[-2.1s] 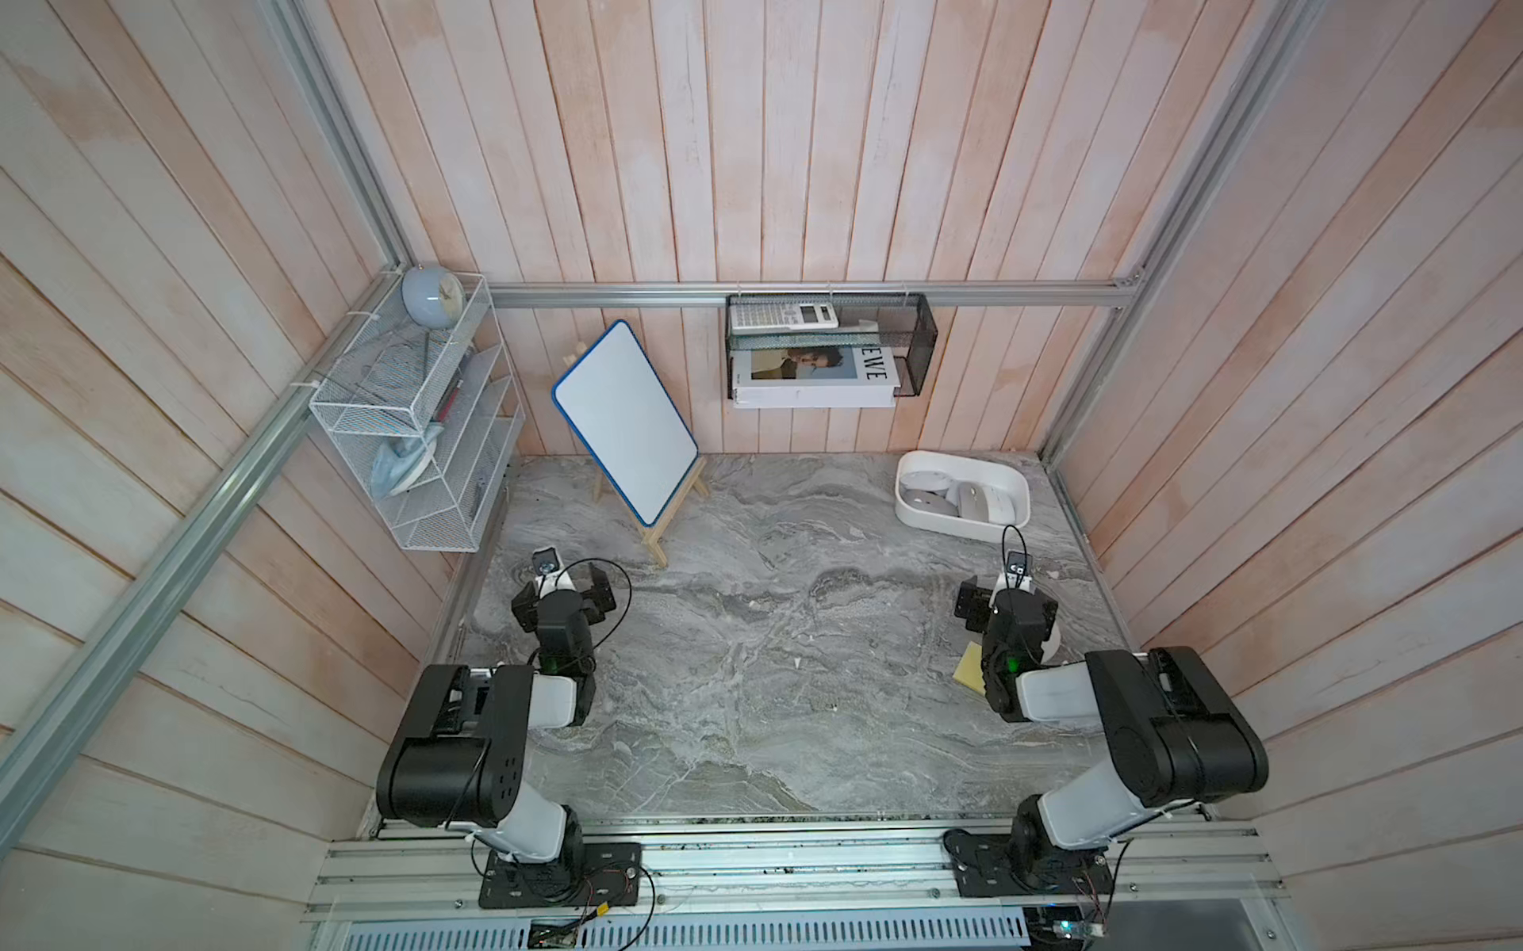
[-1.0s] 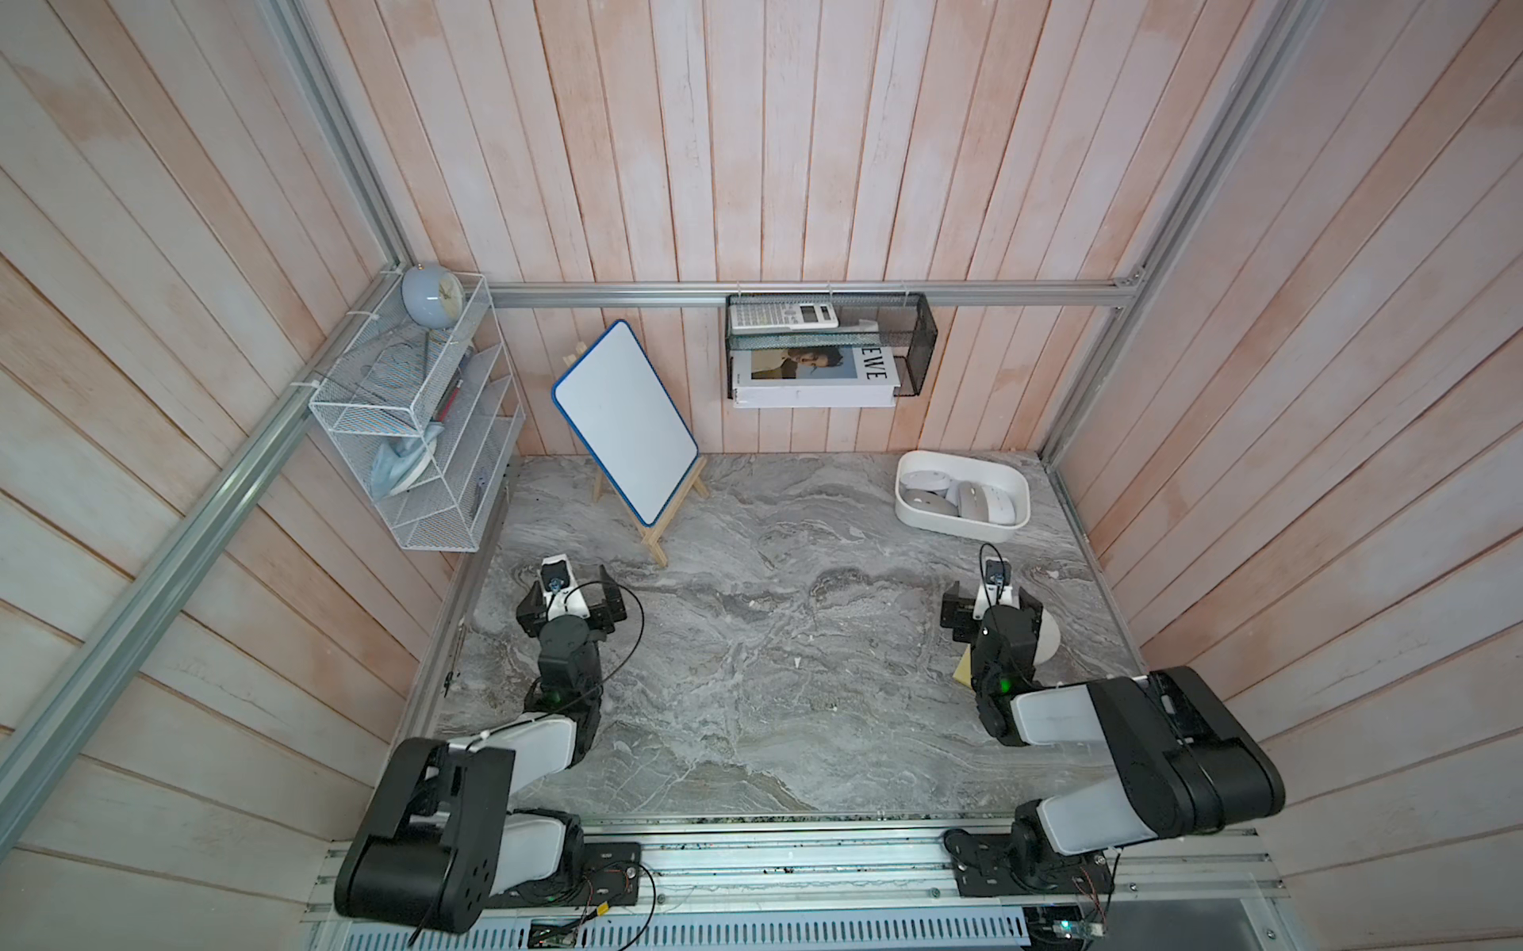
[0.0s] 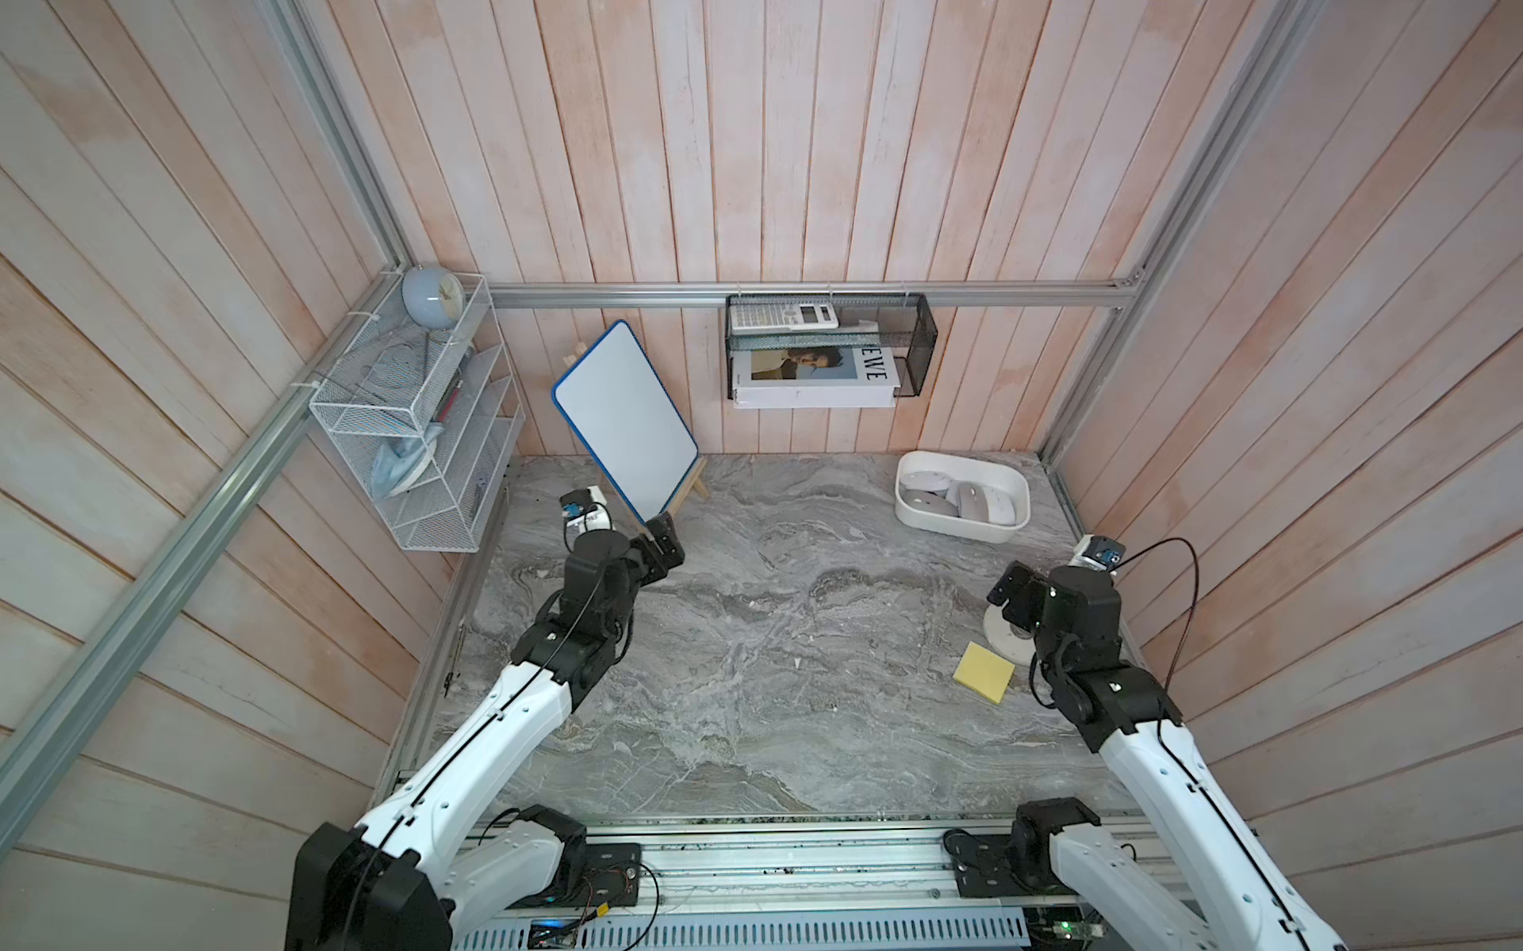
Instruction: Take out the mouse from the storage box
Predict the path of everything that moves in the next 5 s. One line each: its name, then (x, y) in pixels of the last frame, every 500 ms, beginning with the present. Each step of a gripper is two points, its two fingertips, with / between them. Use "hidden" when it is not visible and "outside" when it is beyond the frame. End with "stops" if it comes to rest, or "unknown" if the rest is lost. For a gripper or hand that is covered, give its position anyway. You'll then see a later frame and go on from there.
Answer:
white storage box: (961, 497) (961, 497) (961, 497) (961, 497) (961, 497) (961, 497) (961, 497) (940, 506) (902, 530) (846, 566) (791, 595)
silver mouse: (968, 502) (968, 502) (968, 502) (968, 502) (968, 502) (968, 502) (968, 502) (952, 511) (914, 535) (862, 572) (808, 602)
white mouse: (928, 483) (928, 483) (928, 483) (928, 483) (928, 483) (928, 483) (928, 483) (907, 499) (866, 525) (808, 562) (751, 590)
gray mouse: (930, 504) (930, 504) (930, 504) (930, 504) (930, 504) (930, 504) (930, 504) (919, 523) (880, 552) (823, 590) (768, 623)
black mouse: (926, 495) (926, 495) (926, 495) (926, 495) (926, 495) (926, 495) (926, 495) (909, 514) (871, 542) (816, 580) (761, 611)
pale lavender mouse: (957, 495) (957, 495) (957, 495) (957, 495) (957, 495) (957, 495) (957, 495) (938, 506) (899, 530) (843, 566) (789, 595)
slim white mouse: (999, 506) (999, 506) (999, 506) (999, 506) (999, 506) (999, 506) (999, 506) (981, 509) (940, 528) (886, 563) (832, 590)
robot's left gripper: (613, 539)/(668, 516) (739, 526)/(800, 517) (719, 561)/(780, 555) (687, 585)/(749, 583) (686, 579)/(748, 577) (681, 580)/(743, 579) (670, 582)/(733, 579) (669, 582)/(732, 578) (662, 586)/(725, 581) (646, 600)/(708, 589) (636, 611)/(695, 593)
robot's right gripper: (1011, 565)/(1072, 597) (998, 579)/(1058, 611) (1021, 540)/(1071, 576) (1017, 514)/(1054, 546) (1017, 507)/(1038, 527) (1009, 515)/(1022, 527) (1010, 523)/(1018, 529) (1003, 523)/(1007, 526) (966, 544)/(970, 547) (912, 585)/(917, 588) (859, 612)/(863, 615)

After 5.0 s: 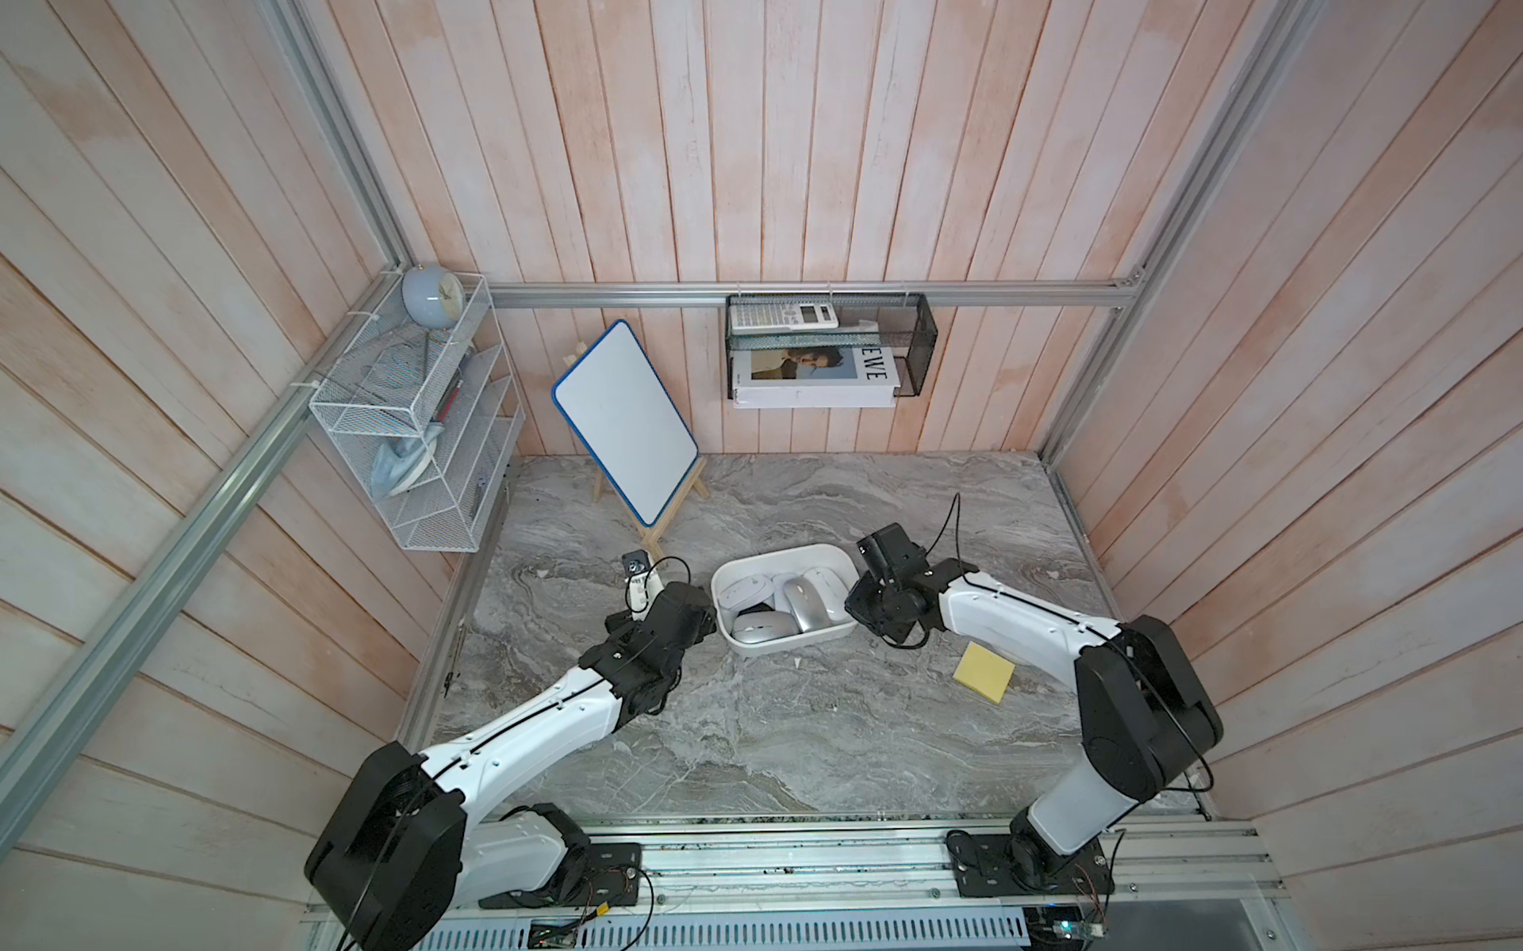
robot's left gripper: (635, 612)/(694, 593) (645, 630)/(702, 611) (696, 623)/(747, 602) (723, 604)/(770, 582) (696, 590)/(746, 569) (645, 614)/(702, 598) stops
robot's right gripper: (857, 613)/(861, 616) (854, 585)/(889, 603) (828, 596)/(865, 607) (818, 625)/(853, 635) (825, 622)/(869, 629) (817, 598)/(863, 596) (784, 603)/(827, 595) (782, 610)/(818, 602) (776, 607)/(811, 599) (780, 606)/(809, 599) (794, 619)/(814, 613)

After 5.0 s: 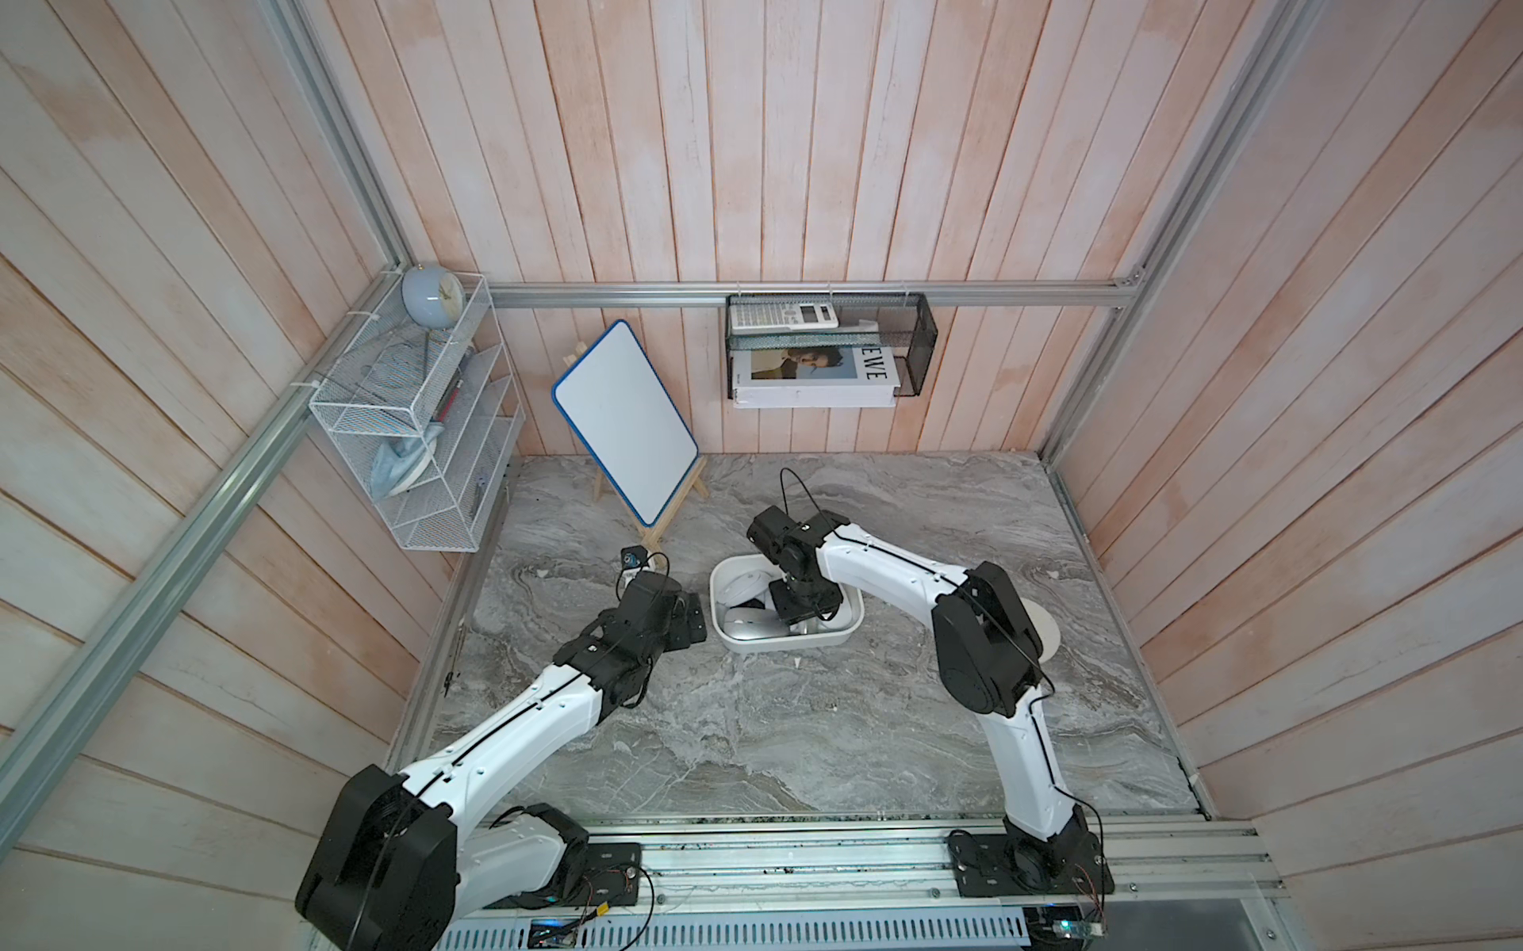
silver mouse: (802, 609) (804, 606) (826, 605) (883, 653) (897, 693) (875, 696) (862, 694) (850, 692) stops
robot's left gripper: (636, 615)/(695, 604) (635, 615)/(694, 604) (635, 614)/(694, 603) (635, 616)/(694, 604) (636, 615)/(695, 604) (636, 615)/(695, 604) (635, 616)/(694, 605) (635, 616)/(694, 605) (656, 620)/(716, 617) (712, 603)/(773, 614) (731, 597)/(785, 617)
robot's right gripper: (792, 618)/(814, 611) (801, 620)/(815, 614) (814, 586)/(829, 580) (879, 656)/(896, 651) (891, 697)/(909, 694) (873, 698)/(890, 694) (855, 694)/(876, 687) (841, 700)/(871, 689) (828, 685)/(868, 673) (850, 670)/(895, 659) (856, 660)/(903, 654)

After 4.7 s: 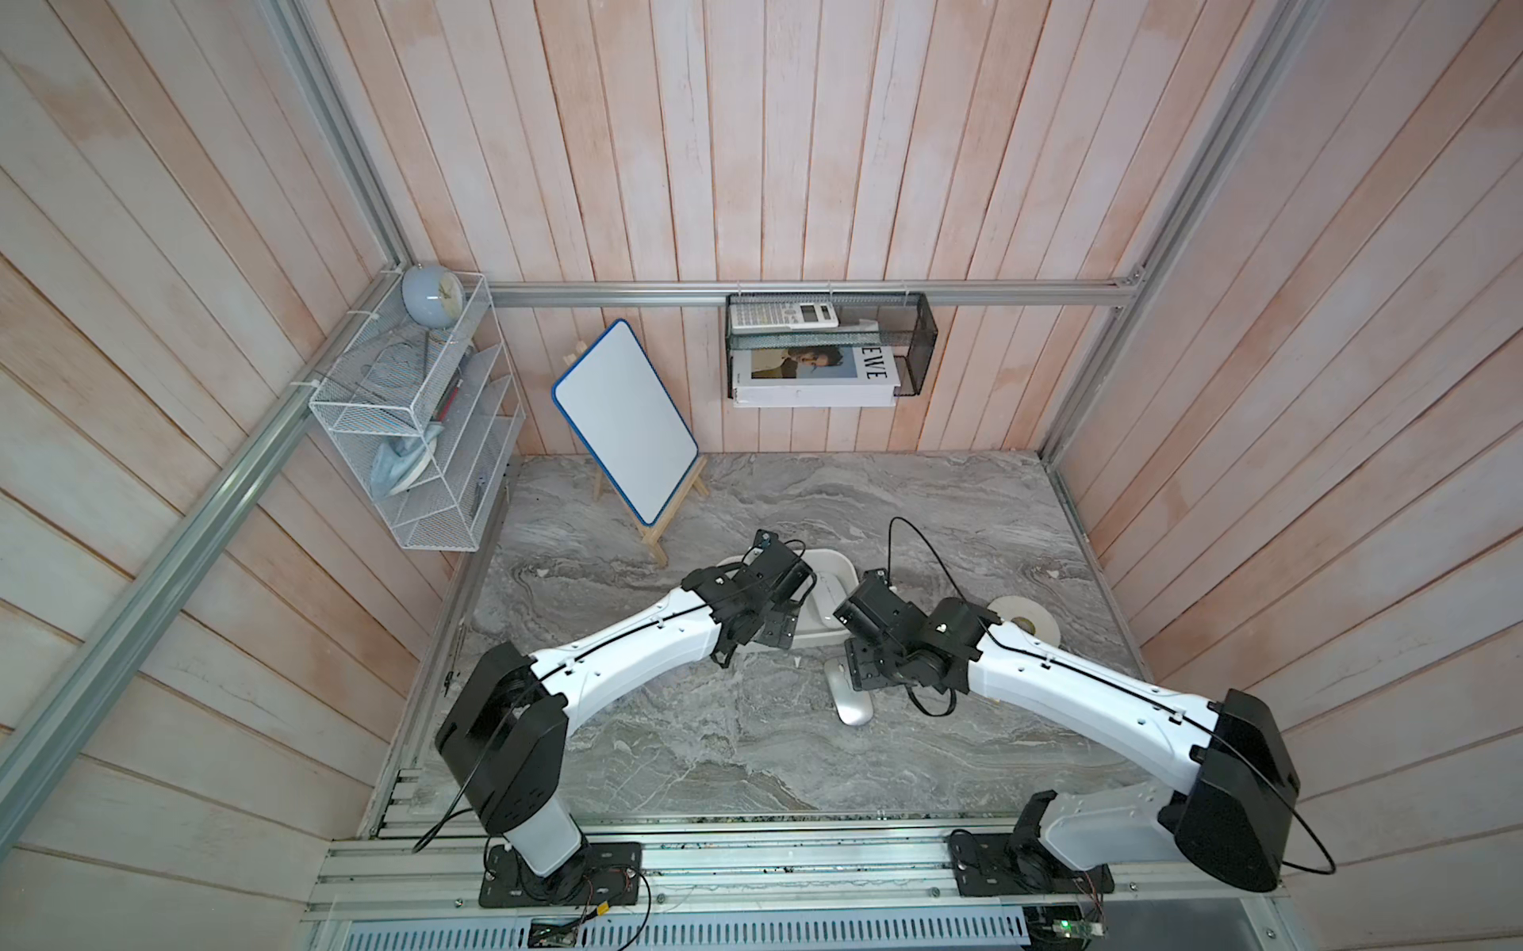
robot's left gripper: (723, 605)/(780, 620) (730, 587)/(780, 608) (730, 576)/(770, 596) (729, 582)/(760, 599) (733, 583)/(751, 593) (742, 570)/(757, 579) (752, 554)/(767, 562) (784, 601)/(798, 615) (817, 670)/(827, 688) (809, 699)/(812, 718) (812, 692)/(814, 710)
robot's right gripper: (857, 663)/(902, 655) (854, 657)/(901, 652) (854, 657)/(901, 653) (857, 657)/(904, 653) (857, 657)/(903, 653) (856, 658)/(902, 654) (859, 654)/(906, 651) (896, 641)/(948, 641) (933, 644)/(986, 649) stops

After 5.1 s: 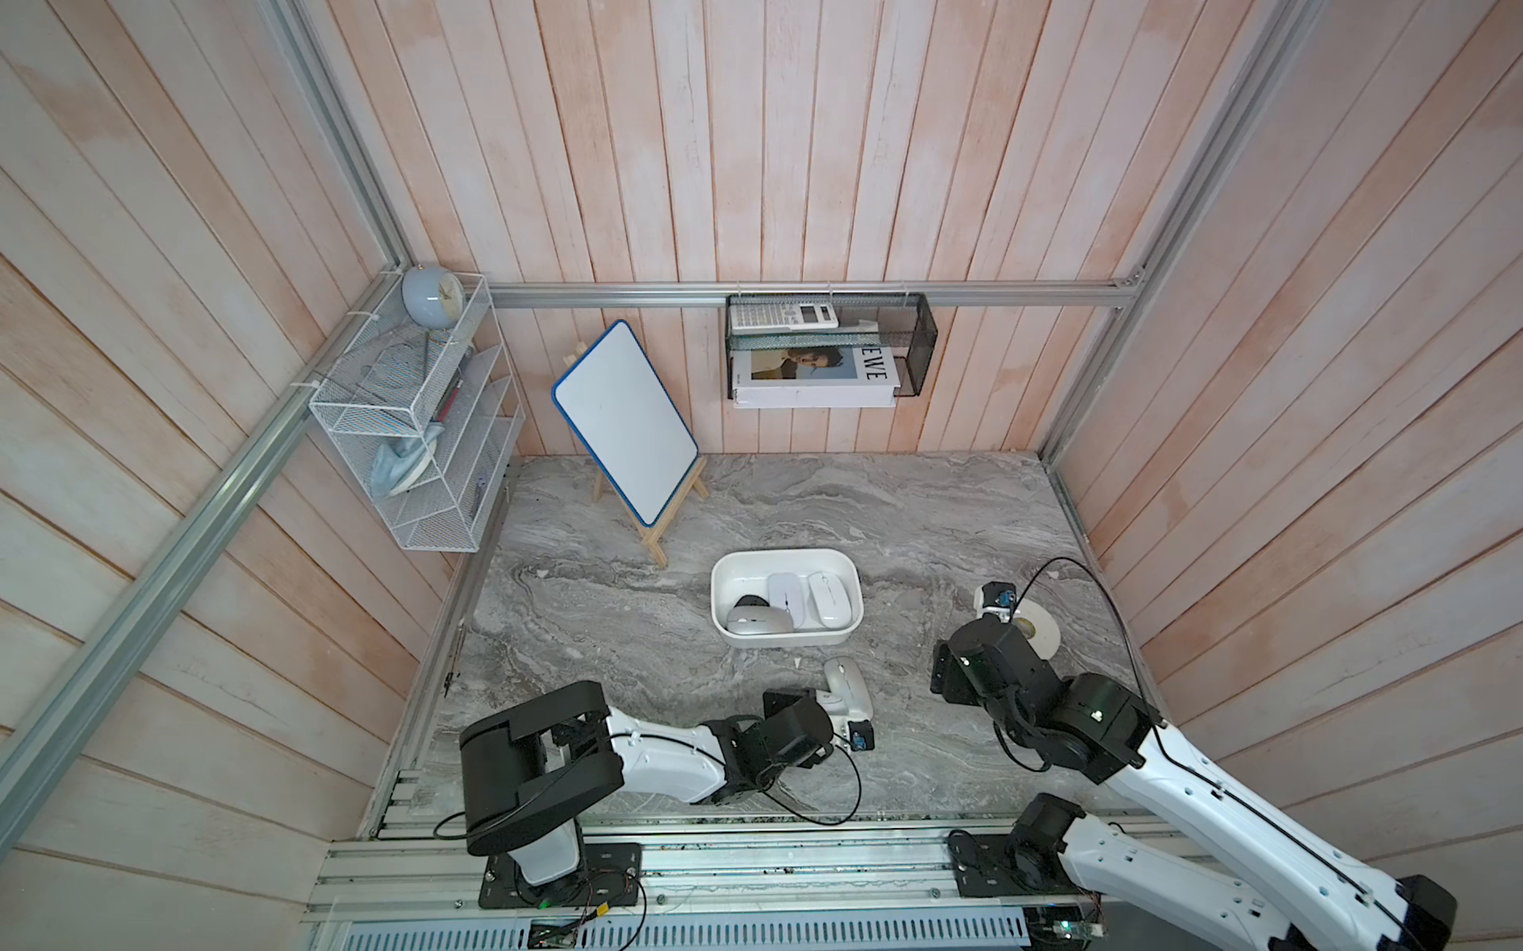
robot's left gripper: (813, 693)/(814, 712) (810, 691)/(813, 738) (811, 692)/(816, 752) (806, 706)/(808, 771) (781, 621)/(818, 675) (629, 551)/(695, 550) (592, 590)/(653, 574) (587, 598)/(648, 578) (577, 598)/(637, 574) stops
robot's right gripper: (936, 650)/(988, 655) (930, 650)/(982, 655) (929, 650)/(981, 656) (922, 646)/(974, 651) (908, 647)/(960, 649) (865, 624)/(914, 619) (796, 596)/(839, 586) (760, 618)/(794, 593) (749, 626)/(779, 597) stops

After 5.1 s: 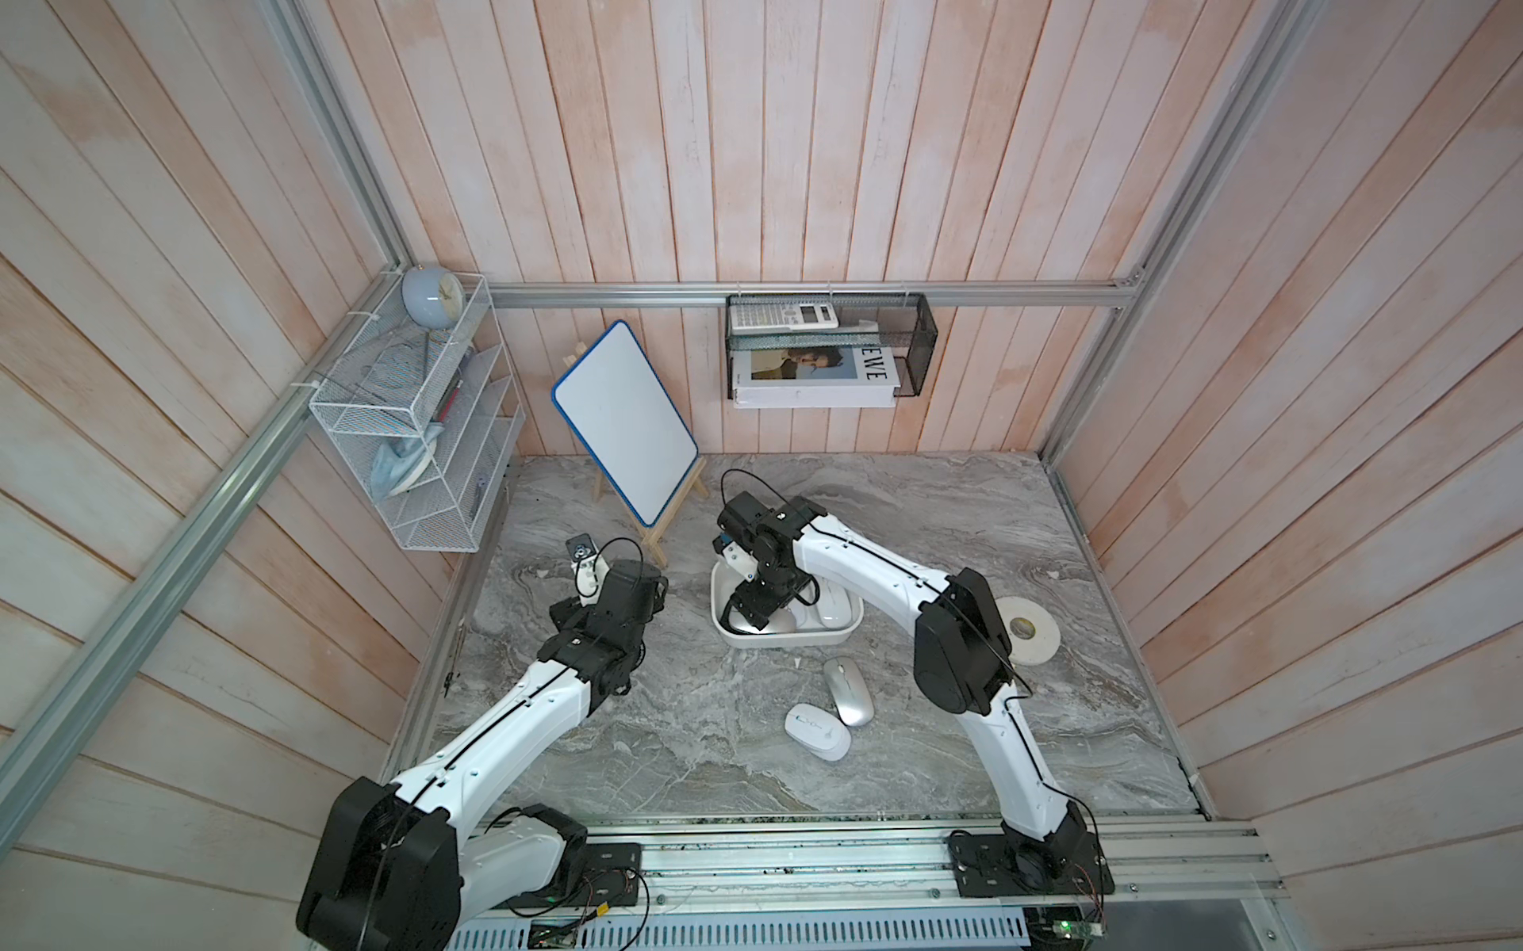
gray mouse: (761, 618) (764, 617) (773, 613) (785, 613) (790, 606) (796, 592) (811, 611) (818, 672) (774, 698) (741, 718) (742, 720)
robot's right gripper: (749, 624)/(777, 596) (750, 624)/(776, 596) (752, 620)/(775, 601) (760, 623)/(772, 613) (762, 613)/(773, 604) (771, 575)/(785, 569) (786, 586)/(802, 582) (785, 649)/(801, 647) (744, 683)/(760, 681) (723, 691)/(738, 691) (730, 694)/(744, 695)

